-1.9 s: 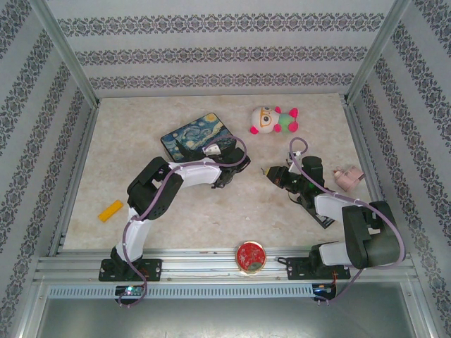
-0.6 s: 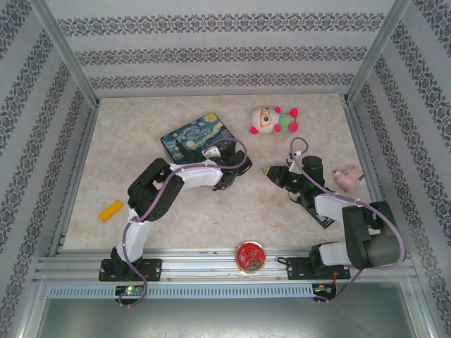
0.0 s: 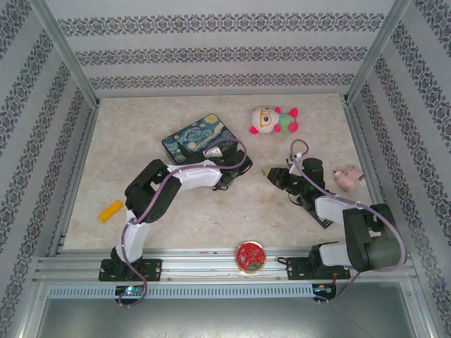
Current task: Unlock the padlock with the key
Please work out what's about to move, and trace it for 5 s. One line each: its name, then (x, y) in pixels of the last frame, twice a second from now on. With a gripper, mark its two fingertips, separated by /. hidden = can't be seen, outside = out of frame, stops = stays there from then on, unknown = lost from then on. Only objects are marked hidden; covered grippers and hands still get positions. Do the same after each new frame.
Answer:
Starry Night painted box: (200, 144) (207, 148) stops
small metal key: (264, 173) (255, 183) (248, 185) (245, 185) (243, 184) (241, 182) (242, 183) (246, 182) (249, 179) stops
robot's left gripper: (216, 174)/(221, 172) (229, 177)/(234, 174) (230, 177)/(235, 174) (230, 177)/(236, 173) (231, 177)/(236, 173) (231, 177)/(236, 174) (232, 178)/(237, 175) (235, 178)/(239, 174) (237, 176)/(241, 172) stops
robot's right gripper: (266, 173)/(266, 173) (255, 183)/(255, 183) (250, 185)/(250, 185) (246, 187)/(246, 187) (244, 185)/(244, 185) (243, 182)/(243, 182) (244, 181)/(244, 181) (251, 181)/(251, 181) (252, 177)/(253, 177) stops

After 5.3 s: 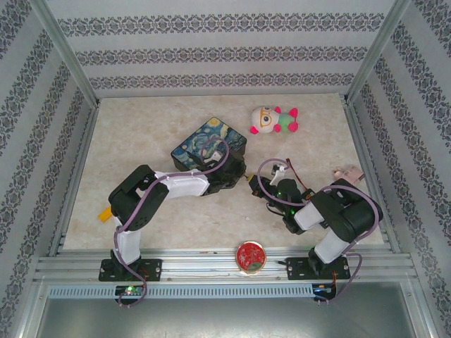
small metal key: (247, 177) (246, 177) (245, 176) (245, 174) (245, 172) (244, 170) (242, 168) (242, 173) (243, 177) (244, 181) (244, 182)
robot's right gripper: (250, 176)/(250, 176) (248, 176)/(248, 176) (246, 176)/(246, 176) (247, 173)/(247, 173) (247, 170)/(248, 170) (245, 169)/(246, 170) (243, 168)/(245, 169) (251, 174)/(254, 176) (249, 177)/(253, 179) (247, 182)/(252, 184) (245, 183)/(249, 185)

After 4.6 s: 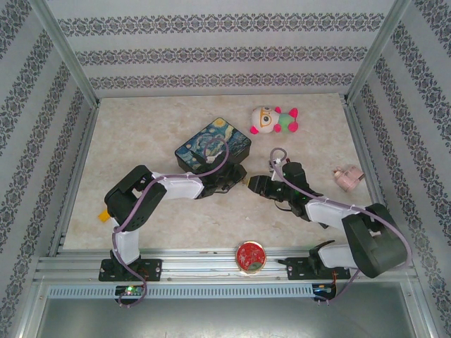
Starry Night painted box: (213, 149) (213, 149) (213, 149) (212, 149) (211, 148) (209, 147) (205, 145) (203, 144) stops
small metal key: (245, 182) (244, 182) (243, 181) (242, 181) (241, 181) (242, 183) (241, 178) (239, 175) stops
robot's left gripper: (239, 176)/(243, 173) (239, 177)/(243, 173) (239, 177)/(243, 173) (239, 177)/(243, 173) (235, 175)/(239, 172) (236, 178)/(247, 169) (223, 173)/(241, 162) (222, 169)/(235, 162) (223, 170)/(232, 164) stops
robot's right gripper: (247, 183)/(251, 185) (245, 181)/(248, 183) (243, 181)/(245, 183) (243, 181)/(245, 182) (240, 180)/(240, 180) (240, 180)/(240, 180) (239, 174)/(239, 174) (239, 171)/(239, 171) (238, 171)/(238, 171) stops

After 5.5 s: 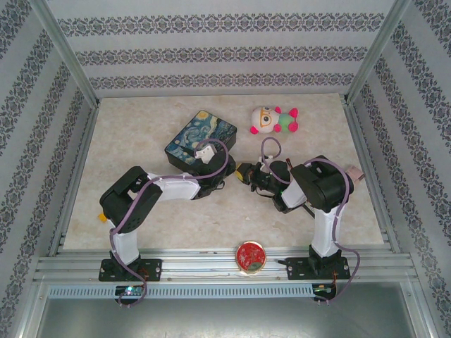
Starry Night painted box: (201, 142) (200, 142) (202, 142) (204, 144) (207, 147) (208, 148) (209, 148) (207, 147) (204, 145) stops
small metal key: (237, 173) (236, 173) (236, 173) (235, 175) (234, 180) (232, 182) (230, 183) (228, 182) (230, 176) (235, 168) (236, 168)
robot's left gripper: (223, 164)/(229, 160) (226, 163)/(230, 160) (227, 163)/(229, 161) (229, 167)/(230, 165) (229, 175)/(231, 173) (229, 177)/(231, 175) (229, 176)/(231, 175) (229, 176)/(230, 175) (226, 172)/(228, 171) (224, 180)/(232, 171) (210, 174)/(227, 159)
robot's right gripper: (235, 167)/(235, 168) (235, 167)/(235, 168) (235, 166)/(236, 170) (246, 178)/(249, 181) (244, 191)/(251, 188) (238, 187)/(245, 183) (232, 184)/(237, 180) (232, 183)/(235, 180) (230, 179)/(231, 178) (235, 170)/(235, 170) (235, 169)/(236, 169)

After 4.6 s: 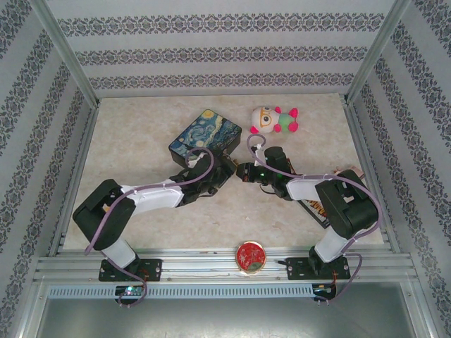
small metal key: (237, 165) (235, 169) (235, 172) (234, 173) hidden hidden hidden hidden hidden hidden (222, 166)
robot's left gripper: (222, 181)/(233, 168) (204, 173)/(222, 158) (182, 165)/(205, 153) (177, 153)/(203, 148) (181, 155)/(206, 153) (178, 157)/(202, 155) (178, 157)/(202, 155) (174, 160)/(199, 157) stops
robot's right gripper: (235, 169)/(236, 169) (235, 169)/(237, 169) (235, 173)/(239, 173) (237, 168)/(245, 168) (233, 172)/(243, 169) (231, 170)/(240, 168) (232, 169)/(236, 169) (228, 172)/(230, 172) (225, 171)/(226, 172) (223, 166)/(223, 167) (223, 160)/(224, 161)

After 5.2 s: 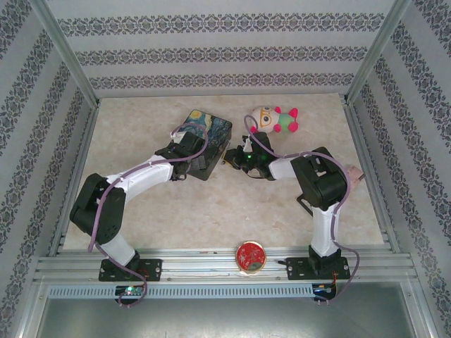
Starry Night painted box: (204, 144) (204, 144) (204, 144) (207, 145) (211, 146) (214, 147) (209, 148) (204, 148) stops
brass long-shackle padlock: (227, 154) (227, 154) (227, 154) (230, 156) (234, 159) (238, 161) (245, 158) (251, 158) (253, 167) (254, 176) (254, 177)
small metal key: (223, 163) (223, 163) (223, 163) (226, 165) (229, 168) (233, 170) (240, 168) (245, 166) hidden hidden hidden
robot's left gripper: (173, 161)/(197, 158) (172, 161)/(197, 159) (170, 163)/(195, 160) (169, 164)/(194, 161) (170, 165)/(194, 161) (169, 164)/(193, 161) (168, 164)/(188, 161) (155, 160)/(175, 156) (149, 153)/(172, 145) (156, 155)/(177, 144) (164, 155)/(184, 144)
robot's right gripper: (224, 157)/(224, 158) (224, 158)/(224, 158) (224, 158)/(225, 158) (226, 160)/(227, 161) (231, 168)/(232, 169) (233, 166)/(234, 166) (238, 164)/(238, 164) (245, 164)/(246, 165) (259, 184)/(260, 184) (257, 187)/(258, 186) (253, 185)/(259, 184)

